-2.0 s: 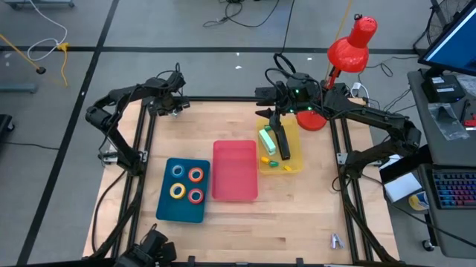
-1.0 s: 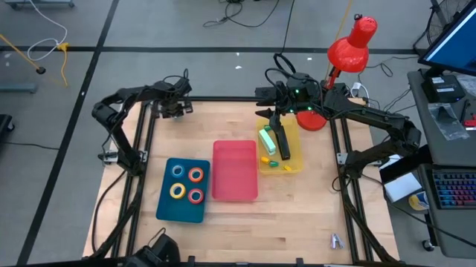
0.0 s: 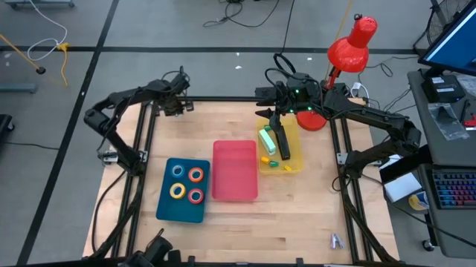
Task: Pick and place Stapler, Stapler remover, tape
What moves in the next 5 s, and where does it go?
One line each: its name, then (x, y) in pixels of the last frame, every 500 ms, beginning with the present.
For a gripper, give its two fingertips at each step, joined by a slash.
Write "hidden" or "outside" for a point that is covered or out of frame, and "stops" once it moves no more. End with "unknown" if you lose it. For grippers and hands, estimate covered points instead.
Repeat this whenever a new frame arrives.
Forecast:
light blue staple remover: (175, 112) hidden (219, 138) (231, 157) hidden hidden hidden (229, 168) stops
robot's left gripper: (175, 115)/(177, 115) (191, 112)/(193, 112) (217, 138)/(218, 139) (232, 157)/(233, 158) (229, 159)/(231, 161) (229, 160)/(232, 163) (230, 139)/(233, 143) (218, 137)/(221, 142) (218, 137)/(220, 141) (216, 136)/(218, 141) (195, 141)/(196, 145)
robot's right gripper: (255, 112)/(257, 105) (256, 113)/(257, 106) (256, 114)/(258, 107) (258, 116)/(259, 110) (260, 119)/(261, 112) (260, 119)/(261, 112) (282, 147)/(281, 141) (307, 185)/(307, 179) (324, 224)/(326, 218) (330, 243)/(336, 240) (333, 243)/(340, 242)

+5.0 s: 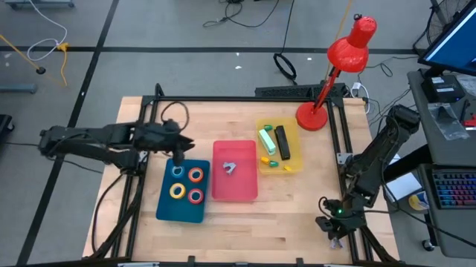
robot's right gripper: (333, 243)/(340, 242) (336, 244)/(343, 242) (334, 242)/(342, 241) (327, 237)/(334, 236) (314, 240)/(322, 240) (327, 248)/(335, 248) (327, 243)/(334, 243) (314, 245)/(319, 245) (335, 258)/(343, 257) (335, 249)/(344, 248) (328, 240)/(336, 240)

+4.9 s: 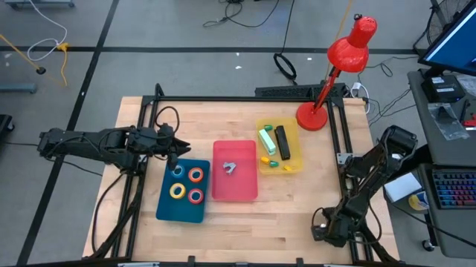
robot's right gripper: (331, 242)/(339, 242) (328, 239)/(336, 239) (302, 236)/(309, 236) (323, 223)/(329, 219) (331, 221)/(335, 215) (332, 227)/(334, 220) (333, 224)/(335, 217) (328, 231)/(331, 223) (326, 232)/(328, 224) (326, 232)/(328, 225) (329, 228)/(331, 221)

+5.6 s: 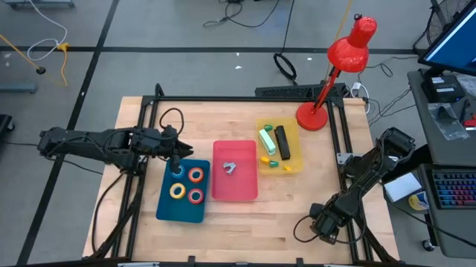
lavender staple remover: hidden hidden (305, 216) (285, 201) (251, 175) hidden hidden (239, 181) stops
robot's left gripper: (193, 148)/(195, 152) (193, 148)/(195, 152) (193, 148)/(195, 152) (193, 148)/(195, 152) (193, 148)/(195, 152) (190, 145)/(191, 149) (188, 144)/(189, 148) (188, 140)/(189, 144) (188, 140)/(189, 144) (177, 137)/(178, 141) (170, 139)/(171, 144)
robot's right gripper: (333, 230)/(335, 223) (336, 227)/(336, 226) (324, 225)/(325, 223) (278, 207)/(279, 206) (252, 176)/(253, 175) (241, 175)/(242, 173) (245, 176)/(246, 174) (244, 177)/(245, 173) (242, 178)/(243, 172) (257, 160)/(258, 160) (284, 157)/(284, 157)

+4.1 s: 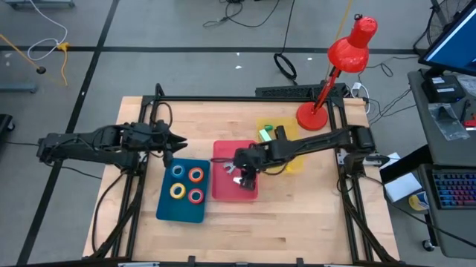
robot's left gripper: (187, 140)/(189, 144) (173, 138)/(174, 142) (174, 142)/(175, 146) (176, 148)/(177, 152) (177, 147)/(177, 151) (175, 154)/(174, 159) (180, 159)/(178, 164) (185, 159)/(183, 164) stops
robot's right gripper: (241, 175)/(243, 169) (263, 161)/(264, 160) (288, 157)/(288, 157) (298, 156)/(298, 156) (295, 161)/(295, 161) (304, 163)/(304, 163) (307, 160)/(306, 160) (305, 161)/(305, 161) (302, 166)/(302, 166) stops

